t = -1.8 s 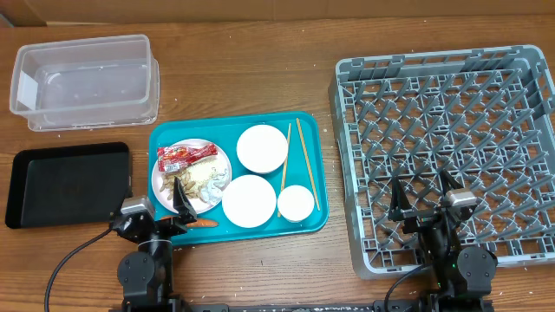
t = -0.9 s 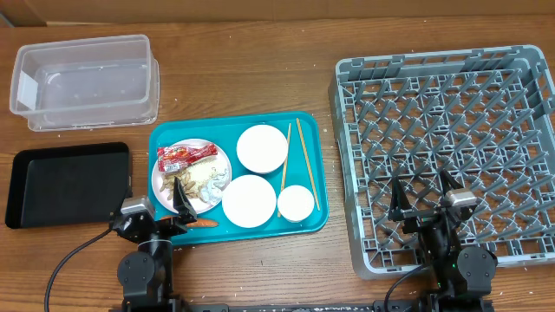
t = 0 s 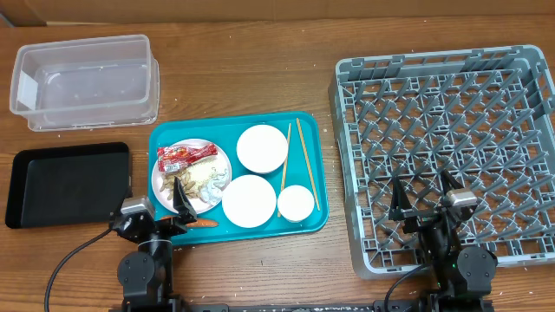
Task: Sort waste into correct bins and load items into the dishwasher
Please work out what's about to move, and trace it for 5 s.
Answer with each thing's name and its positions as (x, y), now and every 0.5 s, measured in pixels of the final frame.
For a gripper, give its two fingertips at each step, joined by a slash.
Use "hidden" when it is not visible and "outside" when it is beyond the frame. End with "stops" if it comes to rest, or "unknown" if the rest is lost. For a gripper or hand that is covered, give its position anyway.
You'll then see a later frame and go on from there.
red snack wrapper: (186, 156) (186, 156) (186, 156) (186, 156) (186, 156) (187, 157) hidden hidden hidden hidden (126, 81)
robot's left gripper: (132, 190)/(176, 180) (136, 191)/(180, 181) (134, 168)/(183, 163) (141, 146)/(187, 142) (177, 141)/(217, 149) (191, 148)/(207, 156) (192, 150)/(192, 150) (140, 64)/(140, 64) (105, 59)/(115, 57) (147, 110)/(175, 105) (192, 165)/(223, 163)
robot's right gripper: (393, 181)/(439, 172) (394, 181)/(435, 178) (416, 167)/(461, 174) (408, 158)/(452, 168) (405, 158)/(448, 170) (402, 159)/(445, 171) stops

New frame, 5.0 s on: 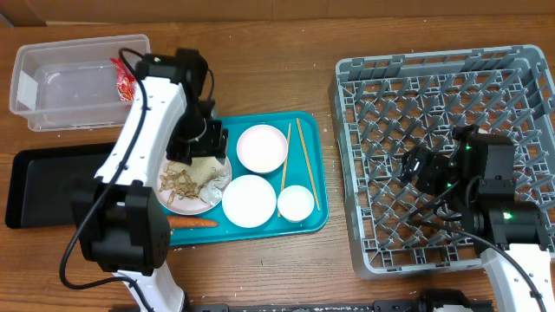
red snack wrapper: (126, 81) (126, 81) (126, 81) hidden (125, 88) (117, 88) (109, 88) stops
crumpled white napkin: (213, 186) (213, 187) (193, 155) (150, 94) (128, 76) hidden hidden (141, 95) stops
white cup: (296, 203) (296, 203) (296, 203) (296, 203) (296, 203) (296, 203) (296, 203) (296, 203) (296, 203) (295, 199) (305, 133)
robot's left gripper: (192, 165)/(223, 163) (209, 190)/(216, 189) (205, 170)/(205, 170) (130, 62)/(131, 62) (111, 72)/(134, 63) (161, 116)/(189, 109) (187, 147)/(215, 144) (224, 155)/(251, 157) (265, 191)/(288, 198) (279, 199)/(279, 199) (287, 127)/(287, 127)
robot's right gripper: (402, 163)/(444, 174) (401, 165)/(444, 177) (401, 166)/(444, 177) (401, 166)/(444, 177) (401, 166)/(444, 178) (401, 165)/(444, 177) (400, 166)/(443, 177) (405, 147)/(450, 158) (405, 149)/(450, 160) (409, 153)/(455, 164) (401, 137)/(443, 145)

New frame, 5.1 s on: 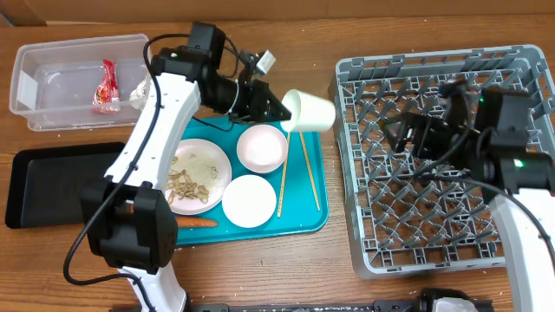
white cup: (309, 112) (339, 120) (354, 120) (353, 118) (351, 116) (353, 112) (354, 108) (354, 104) (357, 99) (382, 100) (437, 113)
robot's left gripper: (290, 116)/(291, 116) (323, 121)/(323, 121) (337, 120)/(337, 120) (338, 117)/(338, 117) (340, 109)/(341, 109) (342, 106)/(342, 106) (341, 106)/(342, 106) (340, 105)/(340, 105) (340, 104)/(340, 103) (324, 100)/(333, 96) (245, 96)/(259, 90)
robot's right gripper: (378, 131)/(412, 132) (357, 126)/(363, 116) (357, 131)/(355, 121) (356, 131)/(354, 122) (356, 131)/(354, 121) (350, 133)/(349, 123) (350, 130)/(350, 120) (350, 127)/(350, 116) (350, 123)/(351, 111) (362, 108)/(368, 98) (415, 124)/(434, 135)

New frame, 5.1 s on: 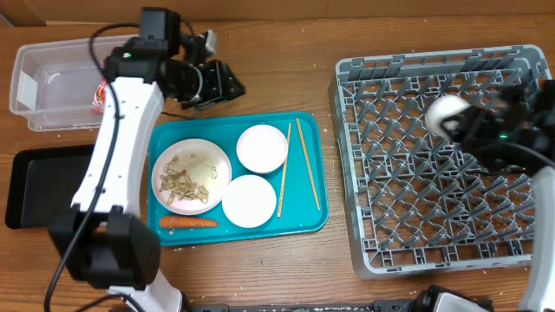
white cup: (448, 115) (532, 180) (534, 199) (527, 202) (529, 201) (529, 201) (529, 201) (529, 201) hidden hidden (529, 201)
pale pink bowl: (262, 148) (262, 148) (262, 148) (262, 148) (262, 148) (262, 148) (262, 148) (320, 84) (447, 31) hidden (541, 97)
robot's left gripper: (228, 96)/(242, 91) (204, 97)/(221, 93) (202, 100)/(222, 95) (198, 108)/(221, 103) (156, 137)/(184, 126) (134, 145)/(171, 125) (135, 147)/(172, 127) (135, 148)/(171, 128) (135, 147)/(171, 127) (134, 131)/(169, 111) (134, 124)/(168, 104)
robot's right gripper: (440, 129)/(461, 142) (532, 178)/outside (524, 191)/(547, 217) (519, 184)/(545, 215) (443, 98)/(472, 110) (286, 128)/(311, 120) (284, 147)/(291, 146) (307, 101)/(307, 101) (497, 42)/(497, 42) outside (537, 118)/(538, 118)

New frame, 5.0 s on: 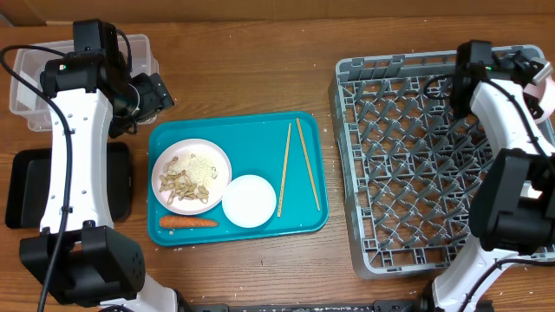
pale pink bowl: (541, 97) (487, 102) hidden (473, 107) (473, 107) hidden hidden (473, 107) stops
white bowl: (249, 201) (249, 201) (249, 201) (249, 201) (267, 191) (357, 140) (447, 90) (469, 85) (440, 102) (417, 120) (411, 127)
robot's left gripper: (134, 124)/(168, 104) (134, 132)/(169, 112) (134, 136)/(171, 116) stops
robot's right gripper: (537, 118)/(538, 118) (472, 121)/(492, 124) (418, 104)/(447, 109) (290, 159)/(314, 150) (270, 199)/(284, 193) (302, 172)/(302, 172) (477, 88)/(477, 88) (475, 118)/(475, 118) (445, 126)/(446, 126) (388, 148)/(428, 153) (336, 114)/(380, 110)

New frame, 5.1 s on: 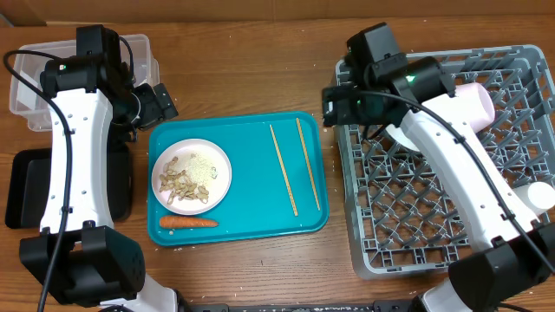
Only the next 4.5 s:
wooden chopstick: (284, 170) (284, 170) (288, 174) (292, 178) (307, 177) (341, 173) (359, 171) hidden hidden hidden
robot's right gripper: (323, 120)/(363, 115) (276, 174)/(304, 163) (279, 185)/(300, 176) (293, 182)/(294, 182) (304, 158)/(305, 158) (368, 160)/(368, 160) (356, 162)/(374, 157) (308, 129)/(331, 120) (295, 168)/(313, 161) (304, 170)/(308, 168)

